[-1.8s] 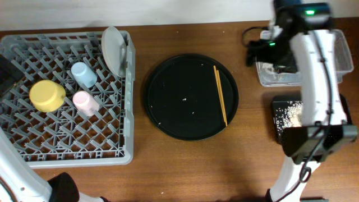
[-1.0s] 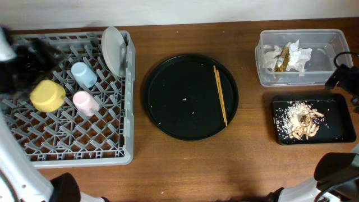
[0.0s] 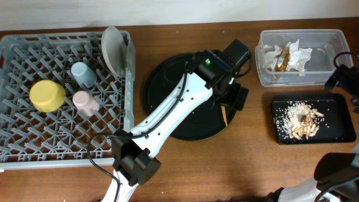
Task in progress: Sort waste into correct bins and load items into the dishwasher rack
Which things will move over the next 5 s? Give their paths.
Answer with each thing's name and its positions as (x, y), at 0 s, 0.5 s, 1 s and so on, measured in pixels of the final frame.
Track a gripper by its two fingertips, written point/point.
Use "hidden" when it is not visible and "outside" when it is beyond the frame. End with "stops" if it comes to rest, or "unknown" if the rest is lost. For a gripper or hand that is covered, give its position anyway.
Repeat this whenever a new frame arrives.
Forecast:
wooden chopstick: (222, 98) (222, 98) (221, 99) (220, 99) (218, 100) (182, 98) (109, 89) (99, 88) (95, 83) (95, 84) (91, 87)
wooden chopstick: (220, 94) (220, 94) (218, 94) (216, 94) (215, 95) (209, 94) stops
robot's left gripper: (211, 96)/(240, 103) (218, 106)/(229, 104) (220, 107)/(225, 106) (219, 98)/(225, 98) (220, 100)/(220, 100) (202, 92)/(202, 92) (115, 95)/(115, 95) (102, 93)/(102, 93) (98, 80)/(98, 80) (88, 83)/(109, 80) (89, 79)/(93, 78)

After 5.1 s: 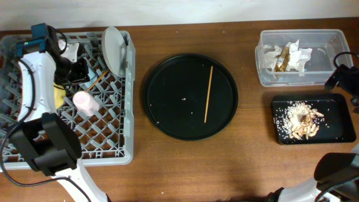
wooden chopstick: (90, 87) (99, 91) (112, 98) stops
wooden chopstick: (209, 94) (209, 94) (209, 94) (209, 94) (209, 94) (208, 94) (142, 74) (77, 55) (98, 82) (112, 97) (112, 97)
robot's left gripper: (87, 80)/(89, 80) (91, 89)/(92, 88) (86, 99)/(103, 91) (186, 86)/(196, 88) (199, 98)/(209, 100) (206, 101)/(208, 102) (182, 84)/(182, 84) (78, 66)/(78, 66) (96, 91)/(96, 91) (94, 96)/(104, 92) (92, 141)/(117, 137)

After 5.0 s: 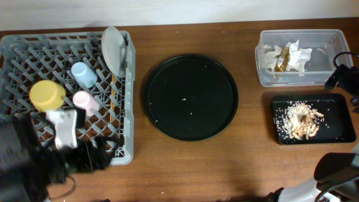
robot's left gripper: (92, 141)/(117, 137) (96, 172)/(128, 169) (124, 130)/(151, 149) (104, 122)/(136, 131) (91, 129)/(122, 129) stops
robot's right gripper: (325, 89)/(354, 109) (325, 89)/(354, 110) (325, 89)/(354, 110) (325, 89)/(354, 110) (325, 89)/(354, 110) (325, 89)/(354, 110) (325, 89)/(354, 110) (332, 89)/outside (329, 161)/outside (267, 134)/(304, 124) (249, 120)/(279, 113)

